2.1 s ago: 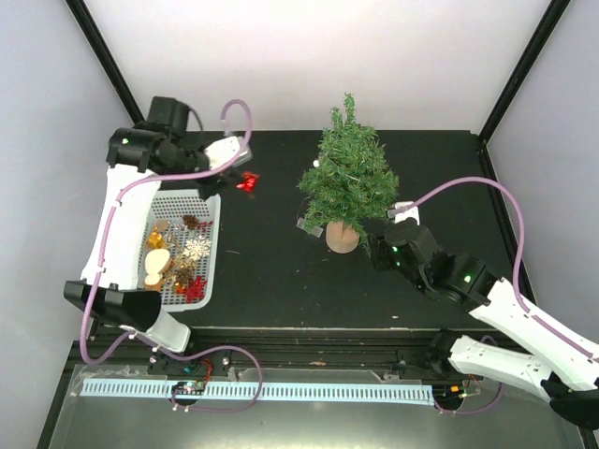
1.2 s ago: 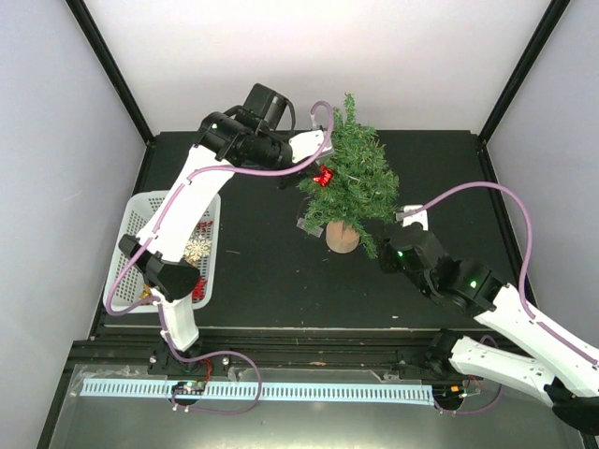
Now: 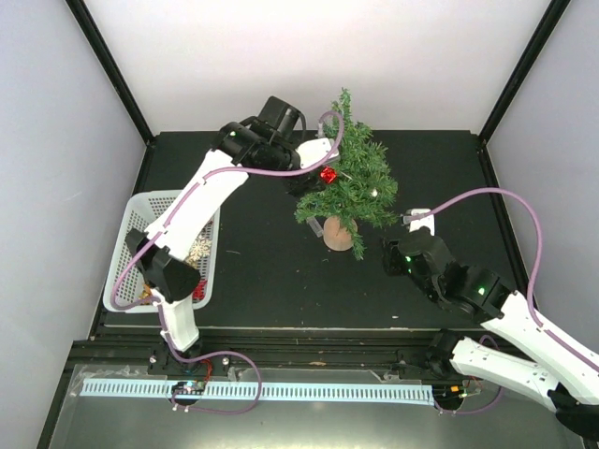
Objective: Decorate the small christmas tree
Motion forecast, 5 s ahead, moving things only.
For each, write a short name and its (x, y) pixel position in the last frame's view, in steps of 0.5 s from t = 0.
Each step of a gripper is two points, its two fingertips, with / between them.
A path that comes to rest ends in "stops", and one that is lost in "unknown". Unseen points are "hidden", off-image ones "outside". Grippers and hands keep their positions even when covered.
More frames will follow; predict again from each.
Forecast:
gold gift box ornament: hidden hidden (155, 239) hidden hidden hidden hidden (204, 219) hidden hidden hidden
left gripper: (327, 166)/(320, 188) (266, 166)/(268, 180) (178, 215)/(181, 231) (163, 229)/(164, 247) (163, 234)/(162, 250) (162, 235)/(161, 247) (171, 224)/(170, 234) (199, 207)/(200, 218) (221, 220)/(229, 237) (209, 216)/(214, 228) (198, 212)/(199, 219)
right gripper: (386, 257)/(383, 240) (387, 257)/(384, 240) (379, 256)/(378, 239) (373, 256)/(372, 239) (370, 257)/(368, 241) (369, 258)/(367, 242) (366, 260)/(364, 244) (338, 262)/(334, 247) (266, 268)/(261, 254) (250, 269)/(246, 252) (241, 262)/(236, 245)

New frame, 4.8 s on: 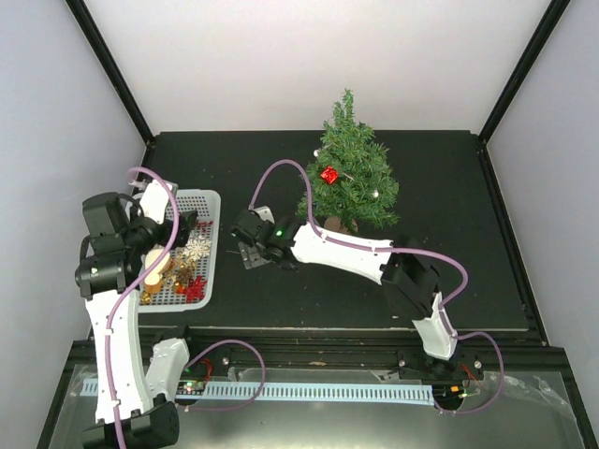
gold gift box ornament: hidden hidden hidden hidden hidden hidden (349, 191) (384, 181) (383, 177) (377, 175) hidden
left gripper: (196, 210)/(197, 218) (202, 215)/(203, 221) (202, 216)/(202, 221) (203, 217)/(204, 222) (205, 218)/(206, 223) (205, 218)/(206, 223) (206, 219)/(207, 224) (207, 219)/(208, 224) stops
right gripper: (242, 262)/(238, 245) (239, 263)/(234, 246) (243, 262)/(237, 247) (246, 259)/(241, 247) (254, 255)/(249, 245) (290, 231)/(286, 220) (344, 199)/(343, 187) (378, 187)/(379, 176) (377, 183)/(378, 171) (370, 181)/(371, 170) (368, 180)/(369, 169)

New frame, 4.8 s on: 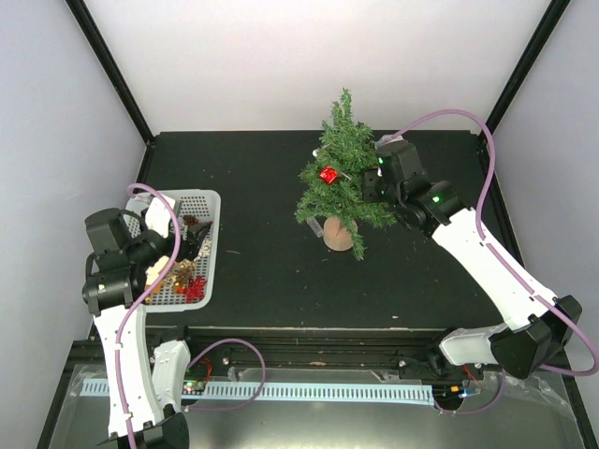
left gripper: (211, 221)/(212, 225) (211, 222)/(212, 227) (211, 223)/(212, 228) (211, 224)/(212, 229) (211, 225)/(212, 230) (211, 225)/(212, 230) (211, 225)/(212, 230) (201, 218)/(202, 223) (176, 216)/(176, 222) (169, 248)/(167, 253) (186, 230)/(183, 236)
right gripper: (367, 181)/(369, 169) (369, 179)/(371, 168) (371, 178)/(373, 167) (370, 178)/(371, 166) (368, 179)/(369, 166) (372, 183)/(373, 166) (371, 188)/(371, 168) (384, 193)/(383, 172) (391, 206)/(391, 183) (352, 243)/(350, 230) (335, 256)/(333, 246)

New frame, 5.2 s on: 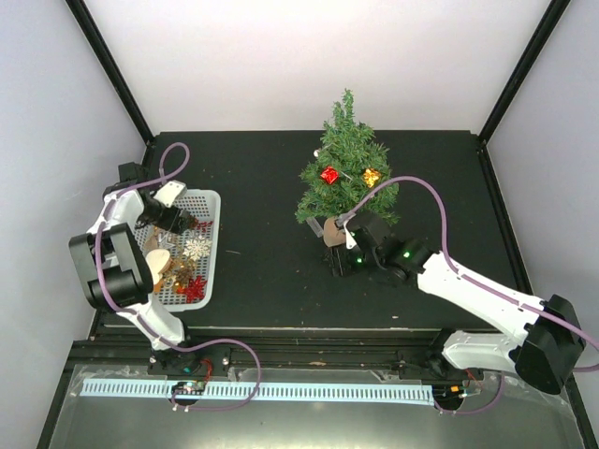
left gripper: (195, 220)/(192, 226) (191, 218)/(188, 225) (195, 221)/(192, 227) (195, 220)/(191, 228) (191, 220)/(186, 231) (196, 227)/(189, 237) (197, 238)/(187, 248) (193, 234)/(182, 244) (192, 234)/(181, 243) (189, 233)/(179, 241) (187, 232)/(178, 240)

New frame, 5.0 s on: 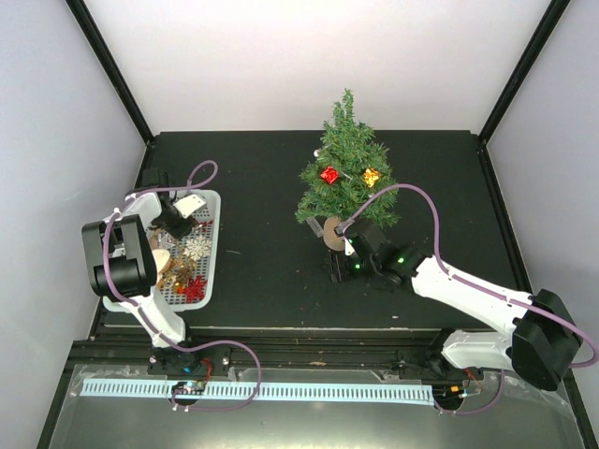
silver berry sprig ornament: (171, 235) (171, 235) (171, 235) (171, 235) hidden (225, 239) (225, 244) (224, 247) stops
left gripper: (187, 232)/(178, 239) (185, 236)/(181, 241) (184, 238)/(180, 242) (183, 239)/(179, 242) (193, 239)/(190, 243) (217, 239)/(215, 244) (223, 245)/(221, 250) (223, 247)/(221, 252) (223, 248)/(221, 253) (222, 246)/(223, 255) (221, 244)/(226, 260)
right gripper: (324, 268)/(322, 259) (324, 268)/(322, 260) (324, 269)/(322, 260) (323, 271)/(321, 262) (301, 271)/(299, 262) (255, 268)/(252, 259) (237, 260)/(233, 250) (227, 256)/(226, 247) (224, 251)/(223, 246) (224, 249)/(224, 245) (227, 247)/(227, 244)

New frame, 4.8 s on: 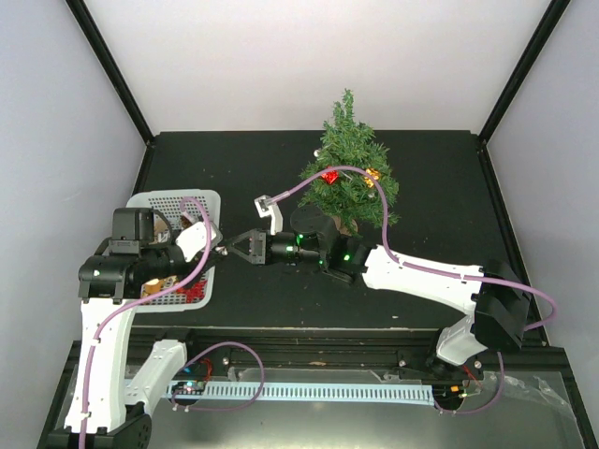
silver berry sprig ornament: (222, 250) (226, 250) (290, 174) (361, 150) (368, 155) (364, 165) (359, 163) (352, 170) (358, 171) stops
left gripper: (222, 243)/(226, 258) (218, 245)/(228, 264) (215, 238)/(230, 257) (214, 226)/(232, 244) stops
right gripper: (225, 248)/(225, 244) (231, 246)/(231, 242) (300, 173)/(301, 169) (370, 150)/(372, 145) (375, 153)/(376, 148) (370, 163)/(372, 159) (364, 162)/(366, 157) (358, 169)/(360, 164) (360, 172)/(362, 161) (369, 192)/(369, 177) (380, 222)/(378, 207)

